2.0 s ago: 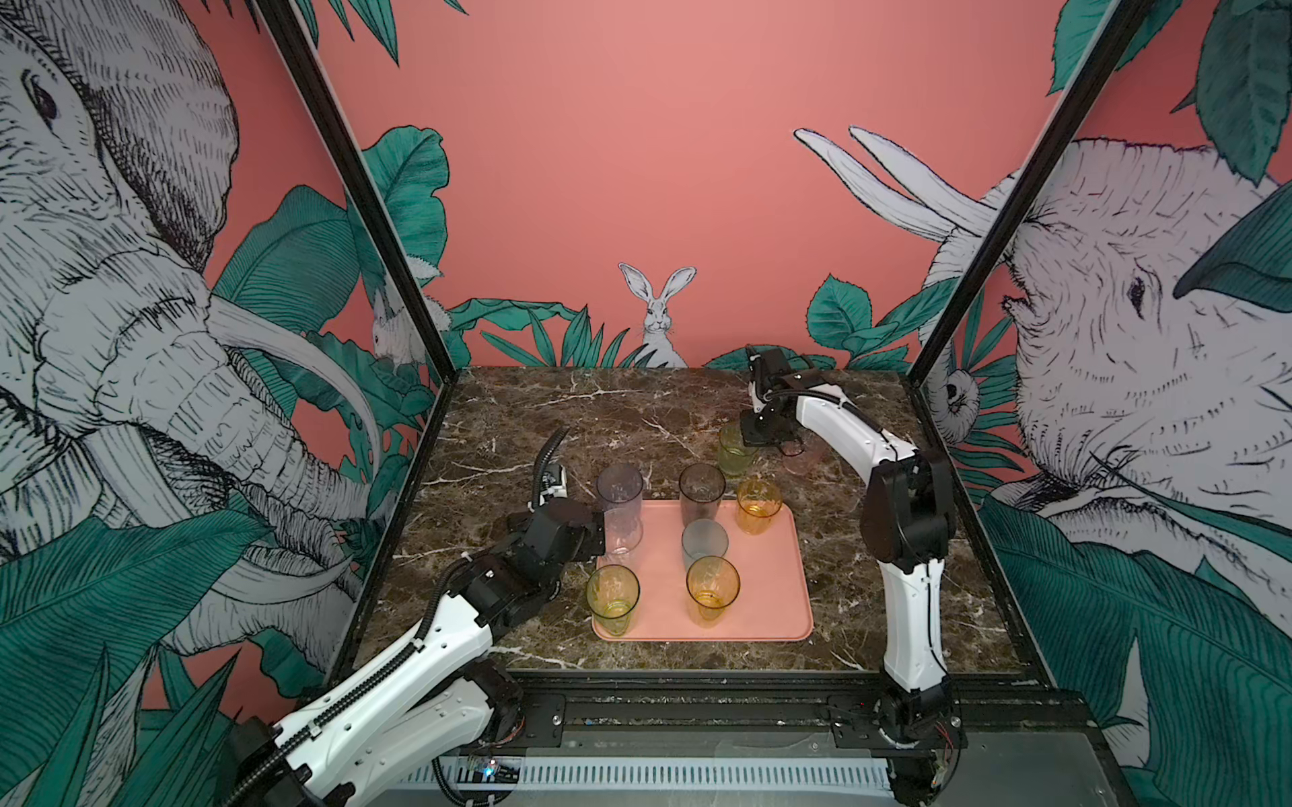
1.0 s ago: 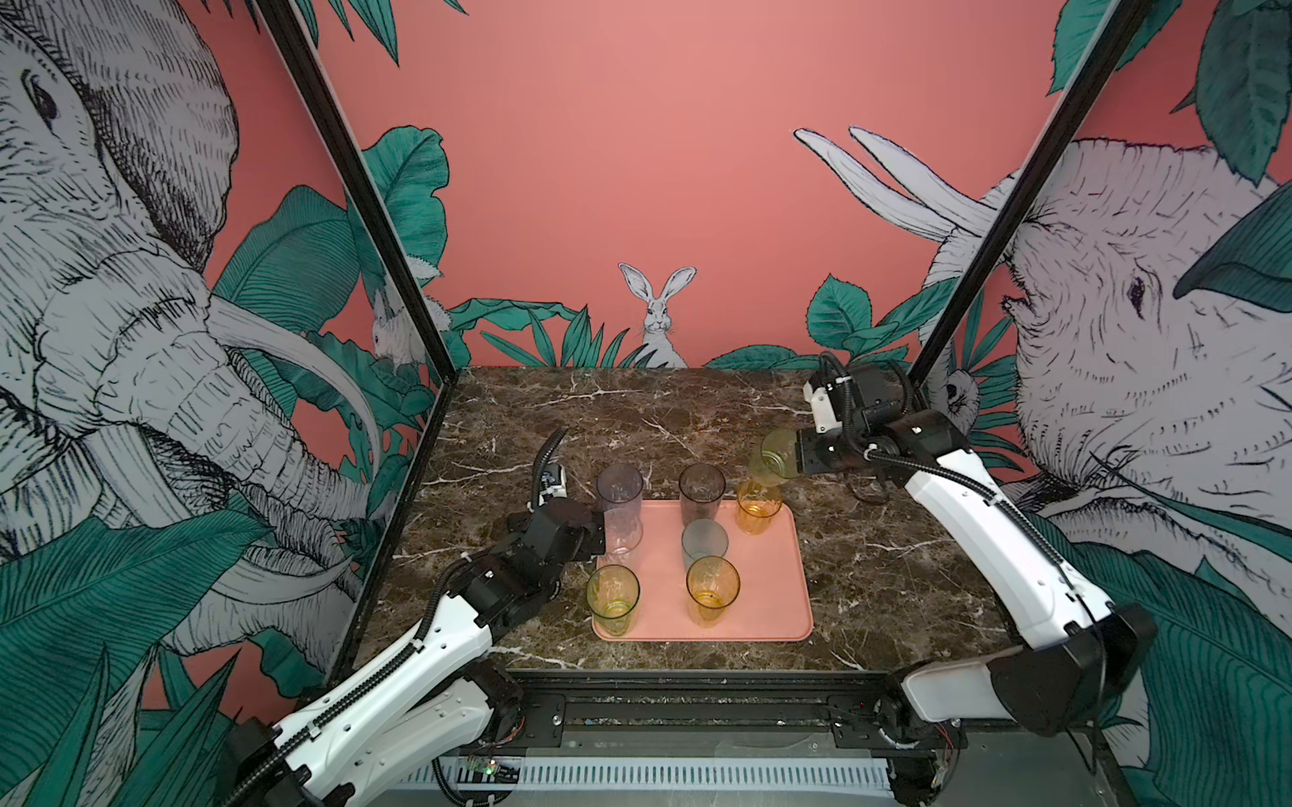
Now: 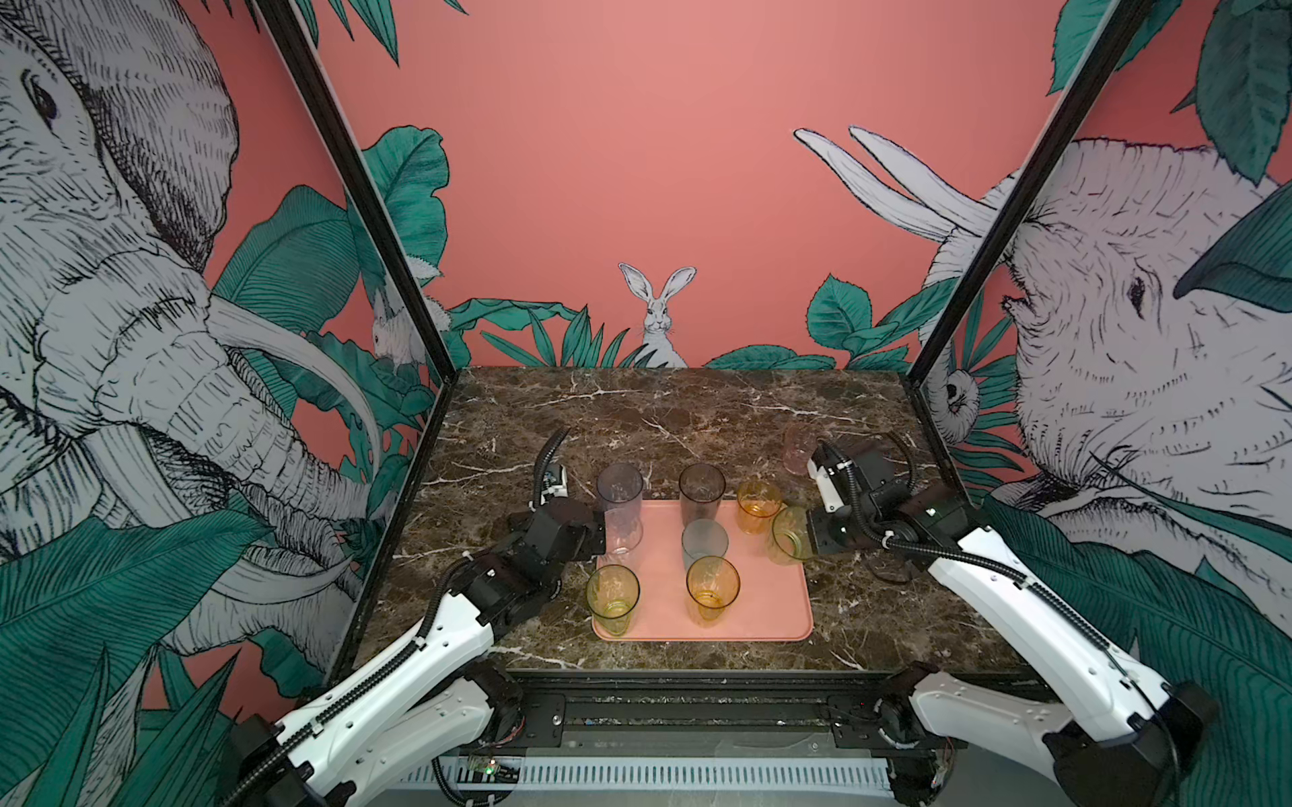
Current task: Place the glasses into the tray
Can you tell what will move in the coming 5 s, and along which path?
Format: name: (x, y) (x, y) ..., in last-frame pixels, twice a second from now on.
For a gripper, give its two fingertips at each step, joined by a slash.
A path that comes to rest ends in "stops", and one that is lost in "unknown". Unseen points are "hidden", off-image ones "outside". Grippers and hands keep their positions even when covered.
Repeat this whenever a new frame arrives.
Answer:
small green glass: (793, 535) (781, 550) (770, 559) (764, 556) stops
robot's right gripper: (814, 529)/(817, 528) (804, 554)/(807, 553) (788, 556)/(790, 555) (784, 553)/(787, 553) (779, 546)/(782, 545) (779, 542)/(783, 541) (776, 542)/(792, 540) (789, 507)/(814, 504) (815, 458)/(849, 459) (820, 429)/(853, 434) (818, 435)/(847, 444)

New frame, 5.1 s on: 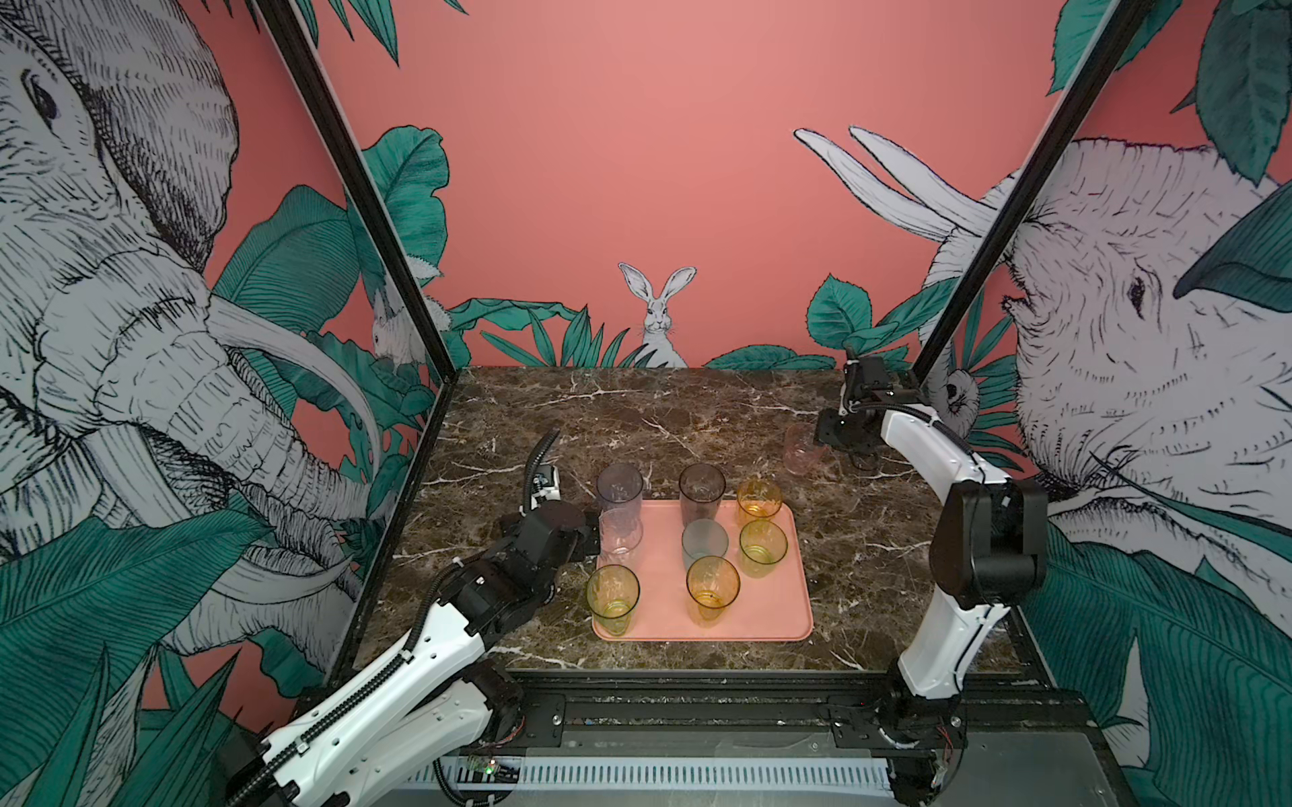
small pink glass: (801, 450) (801, 450) (801, 450) (801, 449) (804, 441) (809, 440) (816, 448) (818, 489) (815, 541) (797, 586) (771, 605)
robot's right gripper: (817, 437)/(846, 446) (813, 442)/(838, 451) (811, 447)/(833, 455) (817, 448)/(824, 450) (819, 447)/(821, 448) (832, 429)/(835, 431) (839, 451)/(842, 452) (844, 482)/(849, 483) (840, 540)/(844, 540) (820, 583)/(824, 582) (791, 600)/(795, 599)

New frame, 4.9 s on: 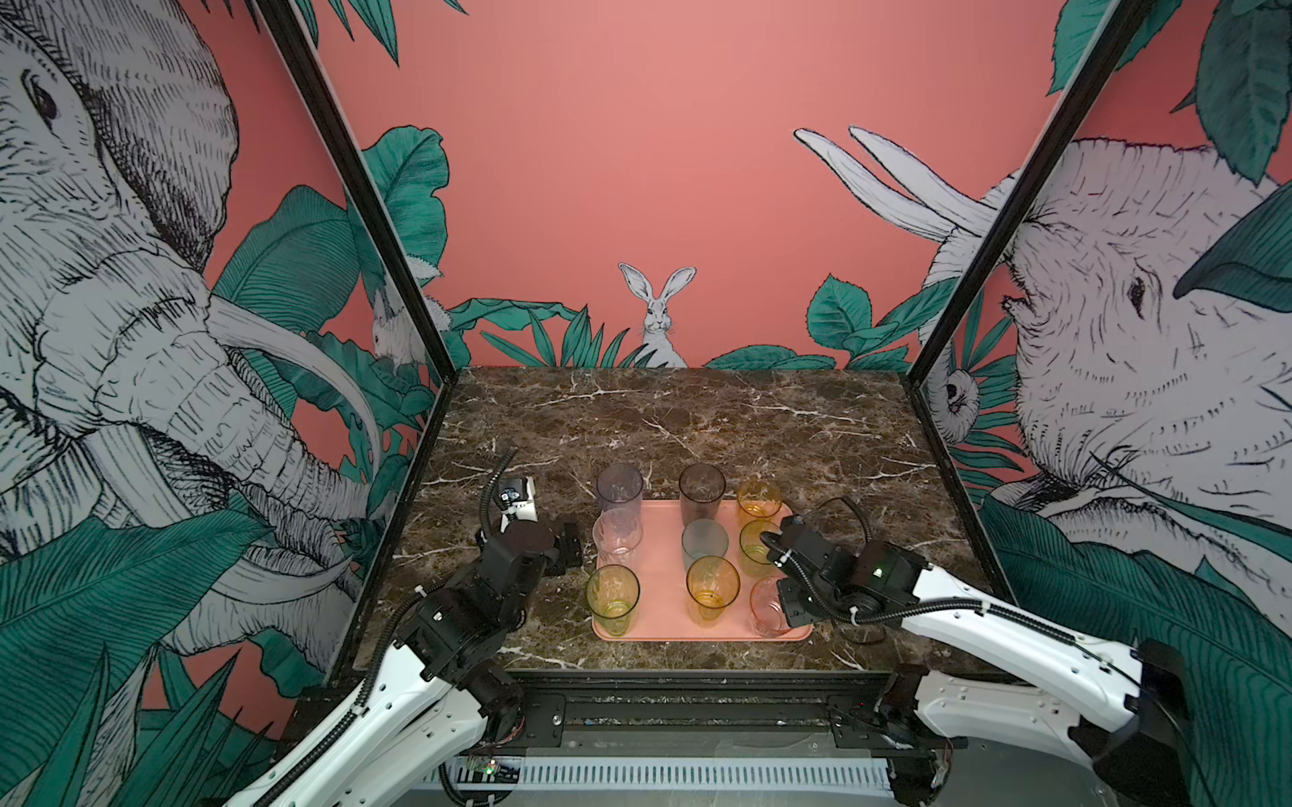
robot's left gripper: (515, 521)/(574, 517) (520, 520)/(579, 515) (523, 520)/(581, 515) (523, 521)/(580, 516) (515, 501)/(576, 500) (480, 455)/(540, 449) (450, 498)/(504, 488) (474, 490)/(526, 485) (491, 483)/(541, 482) stops
robot's right gripper: (794, 598)/(798, 597) (790, 598)/(794, 597) (788, 598)/(792, 597) (777, 590)/(805, 585) (783, 534)/(825, 526) (804, 463)/(864, 454) (835, 477)/(890, 478) (830, 487)/(883, 486) (833, 484)/(886, 484) stops

